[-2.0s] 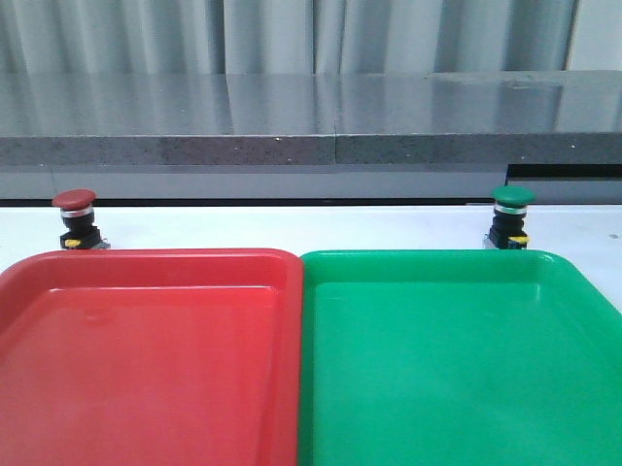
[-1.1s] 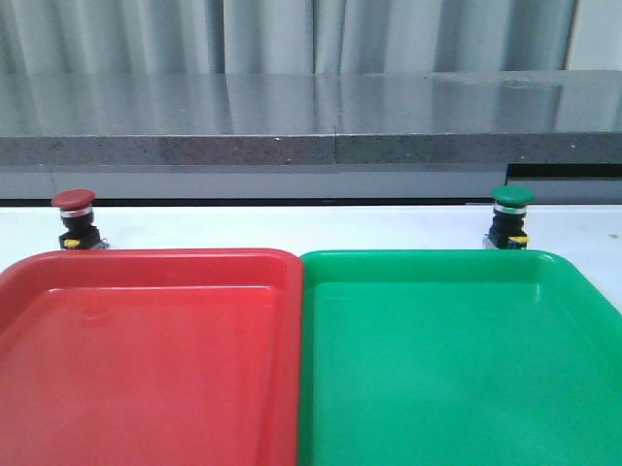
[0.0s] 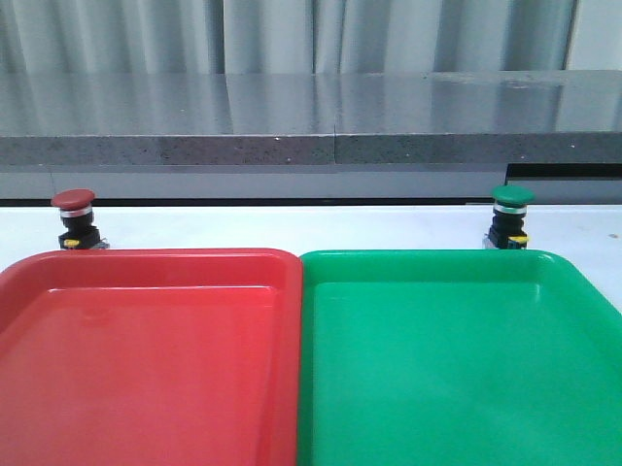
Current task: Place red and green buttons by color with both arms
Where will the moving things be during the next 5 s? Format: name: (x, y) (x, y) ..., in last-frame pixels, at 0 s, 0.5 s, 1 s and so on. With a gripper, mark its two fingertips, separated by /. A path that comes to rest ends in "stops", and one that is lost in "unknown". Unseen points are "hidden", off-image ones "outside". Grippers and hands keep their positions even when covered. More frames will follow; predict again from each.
red push button: (79, 222) (79, 222) (79, 222) (79, 222) (79, 222) (77, 222) (80, 177) (83, 152) (62, 235) (44, 345) (44, 349)
robot's left gripper: outside outside outside/(75, 151) (62, 208)/(132, 198) (89, 250)/(152, 244) (101, 254)/(142, 250) (109, 215)/(139, 210) (126, 161)/(162, 158) (84, 248)/(129, 245) (78, 379)/(126, 376) (81, 377)/(137, 373)

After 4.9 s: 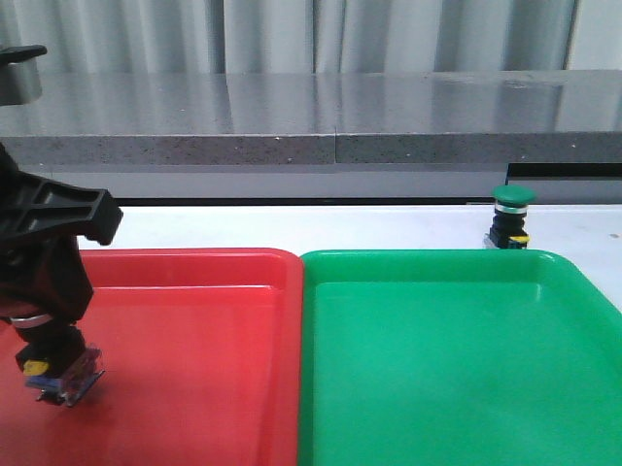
red push button: (50, 348) (22, 353) (19, 352) stops
robot's left gripper: (84, 378)/(134, 374) (71, 377)/(148, 372) (56, 358)/(131, 358) outside/(33, 211) outside stops

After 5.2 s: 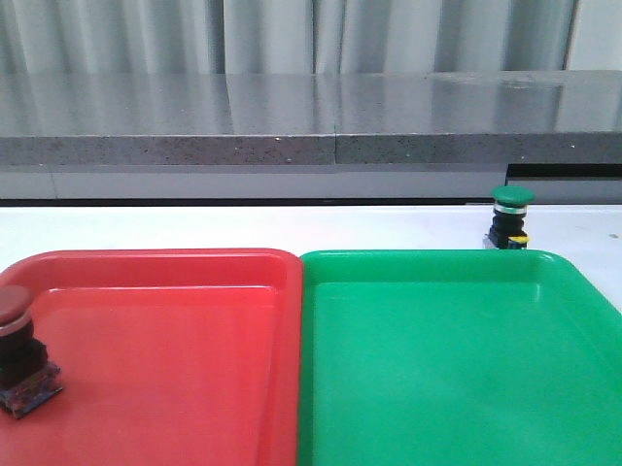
green push button: (509, 220) (509, 220) (509, 220) (509, 220) (509, 220) (509, 220) (509, 220) (509, 220) (493, 242) (472, 272) (458, 296)
robot's right gripper: outside outside outside outside outside (554, 111)/outside (491, 146)/(557, 151) (472, 213)/(535, 216) (478, 214)/(514, 216) (451, 169)/(495, 170) (425, 304)/(474, 302)

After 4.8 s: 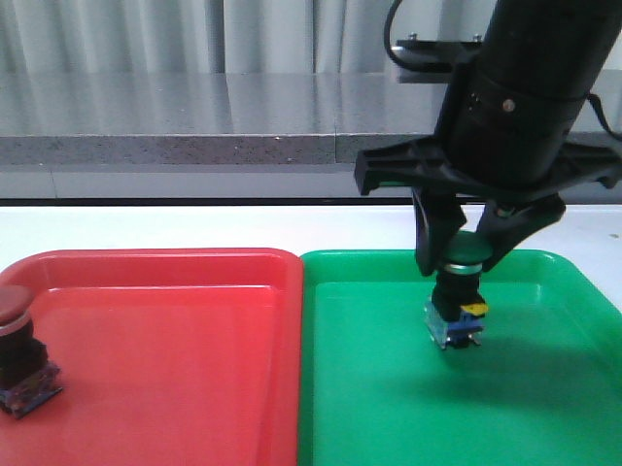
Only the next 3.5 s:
green push button: (459, 290) (458, 305) (457, 320) stops
robot's right gripper: (423, 268)/(471, 266) (413, 310)/(463, 307) (433, 194)/(517, 198) outside outside stops

